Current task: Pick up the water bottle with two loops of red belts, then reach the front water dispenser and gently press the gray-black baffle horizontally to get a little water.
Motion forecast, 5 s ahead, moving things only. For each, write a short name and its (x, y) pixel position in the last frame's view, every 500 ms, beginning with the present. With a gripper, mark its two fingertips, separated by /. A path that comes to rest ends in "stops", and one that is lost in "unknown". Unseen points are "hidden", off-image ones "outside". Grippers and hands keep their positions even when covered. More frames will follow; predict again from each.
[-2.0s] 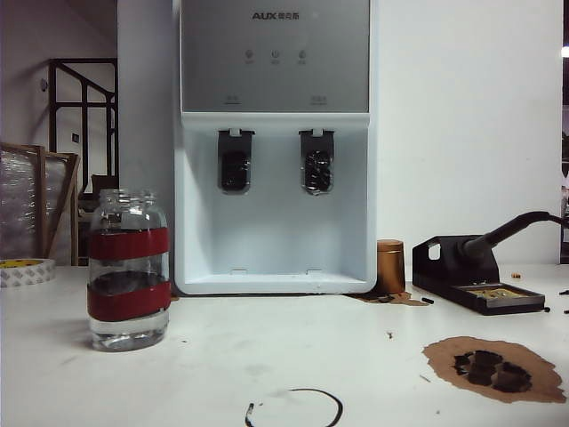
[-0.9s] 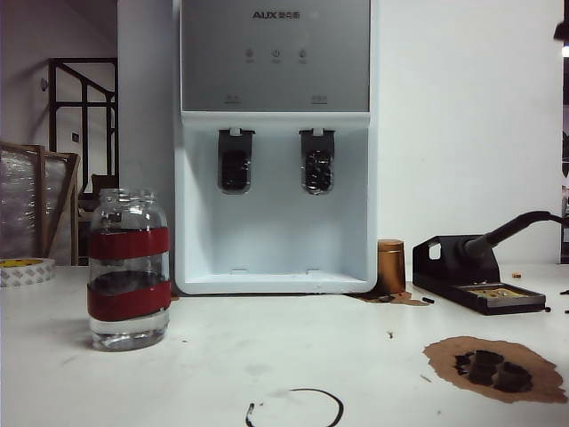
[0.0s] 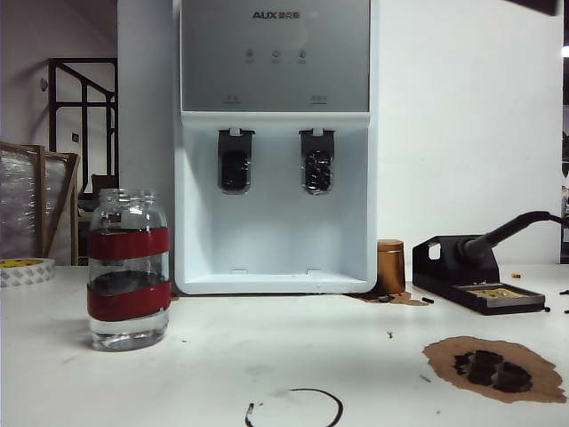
clear bottle with red bands: (129, 270) (129, 270) (129, 270) (129, 270) (129, 270) (127, 270) (122, 270) (118, 269) (125, 269) (222, 220) (316, 208)
robot's left gripper: outside outside outside outside/(1, 63) outside/(9, 53) outside/(13, 49) outside/(13, 48) outside/(13, 48) outside/(12, 50) outside/(13, 46) outside/(17, 39)
robot's right gripper: outside (251, 78)/(307, 116) (186, 178)/(252, 204) (136, 271)/(207, 268) (114, 254)/(185, 258) (78, 264)/(152, 267) (68, 308)/(144, 304) (78, 295)/(135, 294) (87, 297)/(142, 295) (204, 254)/(258, 253) (294, 241)/(347, 237)

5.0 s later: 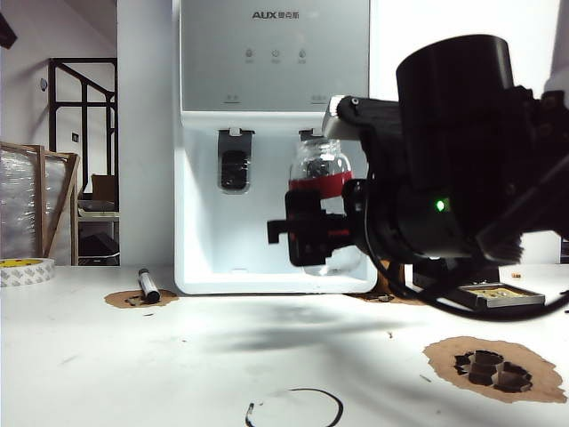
clear bottle with red bands: (324, 207) (336, 194) (338, 195) (330, 196) (323, 197) (305, 180) (280, 166) (236, 191) (230, 238) (229, 268) (223, 268)
robot's right gripper: (297, 234)/(350, 231) (315, 216)/(360, 217) (294, 215)/(335, 217) (306, 211)/(345, 213) (303, 218)/(342, 220) (296, 194)/(337, 198) (244, 177)/(289, 186) (199, 175)/(243, 192) (196, 247)/(241, 253) (200, 297)/(247, 297) (195, 311)/(241, 309)

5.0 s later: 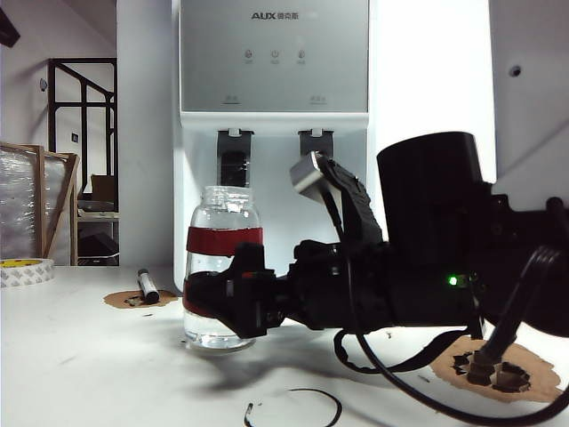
robot's left gripper: outside/(19, 37) outside/(19, 37) outside/(19, 37) outside/(19, 37) outside/(19, 37) outside/(6, 45) outside outside outside outside outside
robot's right gripper: (195, 311)/(241, 309) (189, 317)/(245, 316) (187, 313)/(251, 313) (242, 277)/(295, 281) (298, 135)/(323, 140) (402, 89)/(405, 89) (489, 26)/(489, 27) (537, 28)/(538, 28) (559, 76)/(560, 76) (560, 71)/(561, 71) (554, 48)/(555, 48)

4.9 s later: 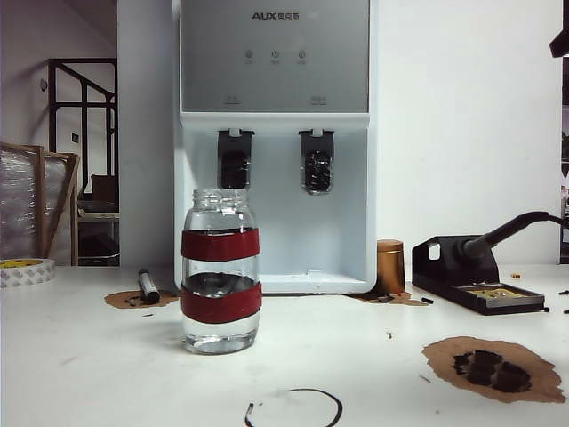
robot's right gripper: (555, 48)/(555, 48) (555, 49)/(555, 49) (555, 49)/(555, 49) (555, 49)/(555, 49) (555, 49)/(555, 49) (561, 49)/(562, 49) outside stops

